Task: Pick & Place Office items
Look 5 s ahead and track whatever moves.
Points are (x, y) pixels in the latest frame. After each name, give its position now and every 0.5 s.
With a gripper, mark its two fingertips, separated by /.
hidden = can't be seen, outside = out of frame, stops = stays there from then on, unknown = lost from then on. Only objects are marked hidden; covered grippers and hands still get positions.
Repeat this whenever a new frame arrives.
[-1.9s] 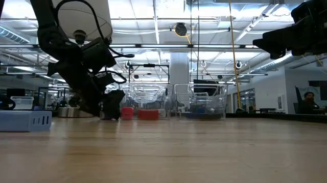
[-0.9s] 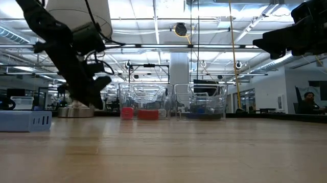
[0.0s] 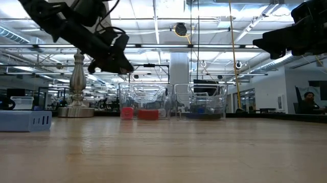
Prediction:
small white office item: (124, 70) (135, 85) (137, 96) (139, 108) (140, 112) stops
light blue slotted box: (24, 121) (24, 121) (24, 121) (24, 121) (24, 121) (24, 121) (24, 121) (25, 121) (32, 120) (61, 110) (92, 95)
robot's left gripper: (127, 72)/(132, 69) (138, 86)/(143, 85) (135, 89)/(144, 87) (139, 86)/(147, 83) (149, 57)/(150, 44) (99, 63)/(84, 46) (48, 91)/(28, 84) (32, 112)/(9, 112) (33, 130)/(9, 134) (50, 127)/(43, 128) (100, 102)/(102, 100)

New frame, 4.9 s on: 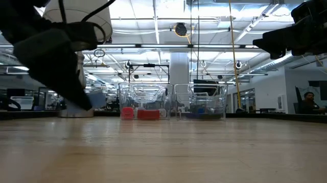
light blue slotted box: (85, 102) (120, 64) (141, 51) (140, 70) (141, 82) (141, 95) (142, 106) (142, 113) stops
robot's left gripper: (90, 109)/(90, 108) (138, 49)/(144, 44) (142, 55)/(149, 53) (141, 79)/(149, 77) (139, 100)/(147, 99) (139, 101)/(147, 99) (139, 101)/(148, 99) (146, 82)/(153, 78) (131, 29)/(136, 20) outside (76, 10)/outside

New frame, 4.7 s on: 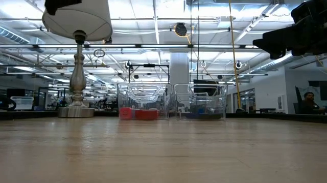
robot's left gripper: outside (70, 13)/(68, 2) (71, 33)/(71, 24) (83, 51)/(84, 43) (84, 59)/(85, 51) (83, 50)/(77, 41) (80, 39)/(69, 27) (76, 34)/(64, 22) (79, 45)/(71, 35) (81, 47)/(74, 39) (82, 49)/(75, 40)

